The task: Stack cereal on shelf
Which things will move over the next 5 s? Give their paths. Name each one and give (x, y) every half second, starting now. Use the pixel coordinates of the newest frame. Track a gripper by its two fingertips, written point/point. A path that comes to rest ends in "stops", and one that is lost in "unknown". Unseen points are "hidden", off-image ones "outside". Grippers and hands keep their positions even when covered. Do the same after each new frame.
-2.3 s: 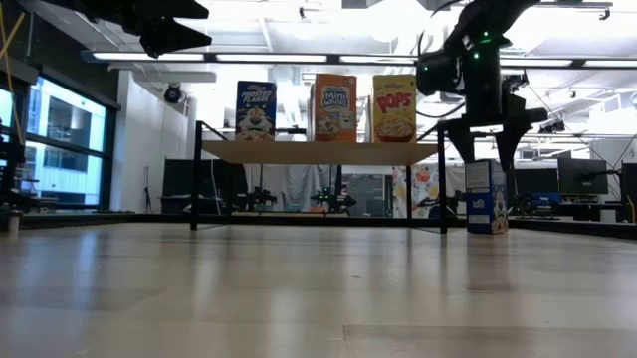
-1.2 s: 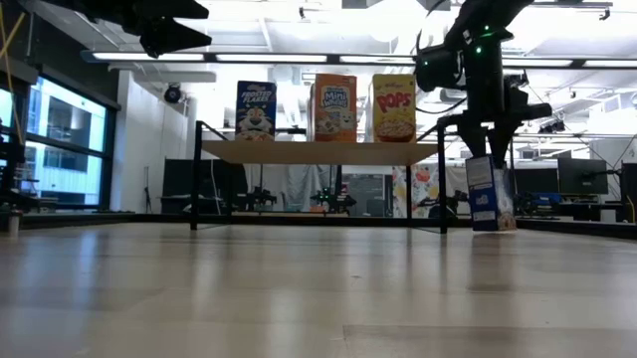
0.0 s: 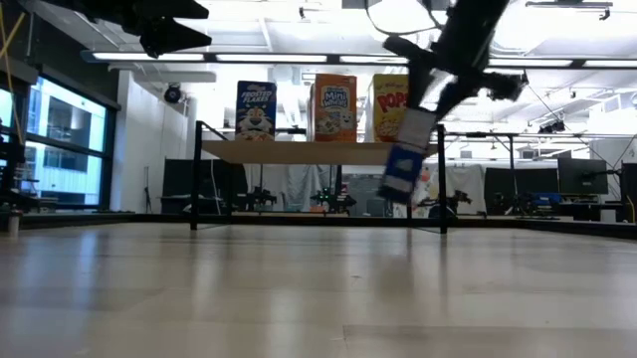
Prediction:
blue Frosted Flakes cereal box: (407, 156) (358, 145) (336, 136) (333, 135) (329, 127) (318, 114) (302, 95) (301, 92) (303, 91) (302, 92) (292, 77)
robot's left gripper: (212, 41)/(209, 17) (212, 41)/(209, 17) (212, 41)/(209, 17) (212, 41)/(209, 17) (212, 41)/(209, 17) (213, 34)/(210, 7) (245, 51)/(239, 18) (275, 81)/(270, 52) (287, 93)/(279, 67) stops
robot's right gripper: (411, 130)/(425, 137) (353, 112)/(366, 123) (332, 97)/(343, 108) (331, 94)/(338, 105) (332, 84)/(336, 97) (322, 64)/(325, 79) (317, 51)/(319, 67) (315, 46)/(316, 63) (317, 45)/(318, 62) (317, 49)/(318, 65) (309, 34)/(310, 52)

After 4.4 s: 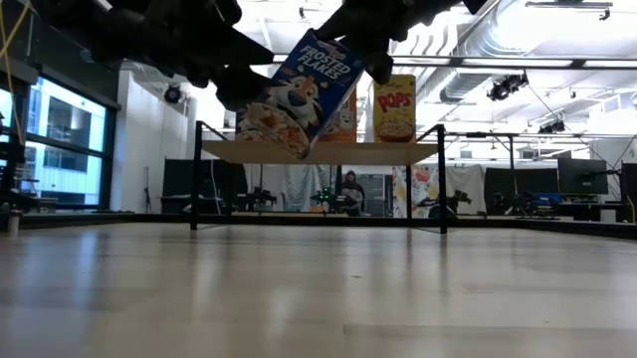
blue Frosted Flakes cereal box: (304, 94) (294, 80) (291, 76) (291, 76) (291, 76) (291, 76) (288, 60) (278, 27) (251, 22) (240, 44) (246, 53)
robot's left gripper: (286, 90)/(274, 61) (287, 92)/(278, 65) (286, 89)/(276, 64) (285, 86)/(278, 68) (284, 85)/(278, 69) (284, 86)/(278, 70) (284, 84)/(278, 68) (273, 27)/(266, 10) (245, 35)/(243, 22) (236, 56)/(237, 46) (242, 66)/(243, 55)
robot's right gripper: (317, 49)/(318, 65) (310, 37)/(312, 54) (308, 32)/(309, 49) (308, 31)/(309, 49) (308, 31)/(309, 49) (307, 30)/(310, 58) (312, 5)/(314, 46) outside outside outside outside

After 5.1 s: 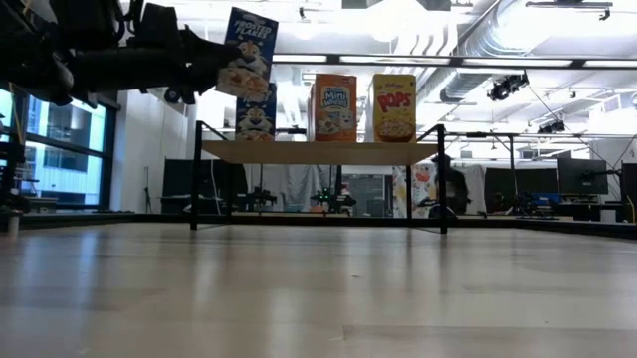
blue Frosted Flakes cereal box: (247, 55) (247, 55) (247, 55) (248, 57) (249, 66) (256, 76) (268, 91) (269, 99) (268, 101) (263, 103) (260, 104)
robot's left gripper: (243, 66)/(243, 55) (243, 66)/(243, 54) (243, 67)/(243, 55) (243, 71)/(244, 60) (244, 76)/(245, 65) (248, 87)/(251, 78) (266, 103)/(271, 96) (263, 107)/(269, 101) (262, 108)/(268, 104) (258, 113)/(268, 108) (257, 114)/(267, 110)
robot's right gripper: outside outside (508, 67)/(492, 82) (501, 86)/(487, 100) stops

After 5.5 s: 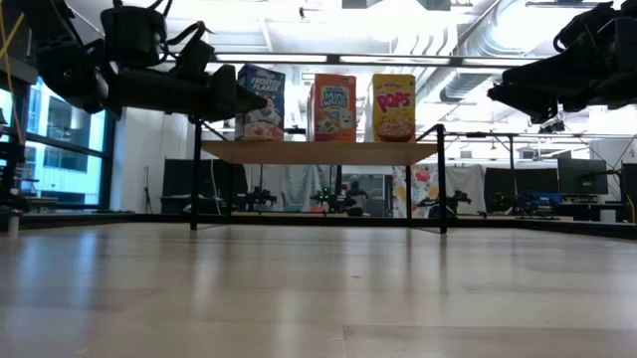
robot's left gripper: (255, 114)/(267, 109) (250, 111)/(266, 106) (250, 102)/(266, 96) (250, 94)/(266, 88) (246, 77)/(262, 69) (240, 42)/(255, 34) (249, 31)/(258, 21) (256, 83)/(268, 77) (251, 106)/(268, 101) (247, 110)/(265, 107) (263, 90)/(282, 85)

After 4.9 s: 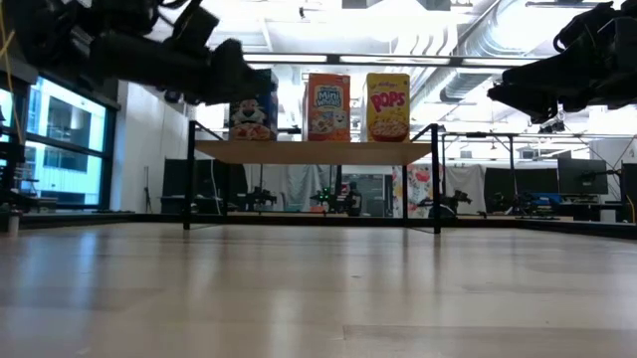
robot's left gripper: (256, 96)/(275, 89) (271, 93)/(294, 89) (282, 92)/(294, 91) (287, 98)/(292, 97) (285, 97)/(290, 96) (280, 98)/(285, 97) (285, 56)/(290, 56) outside (192, 32)/(187, 28) (168, 64)/(163, 60) (170, 94)/(167, 92)

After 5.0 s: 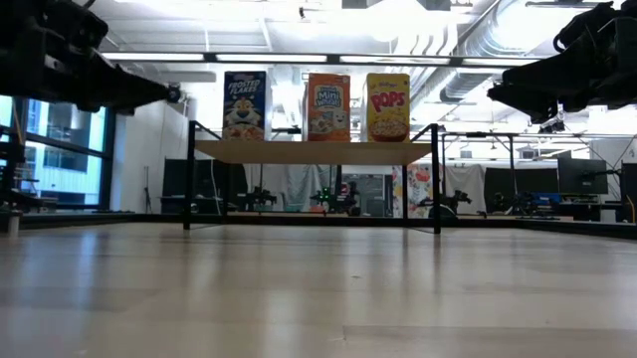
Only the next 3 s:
robot's left gripper: (170, 94)/(167, 92) (153, 59)/(148, 56) (167, 82)/(164, 79) stops

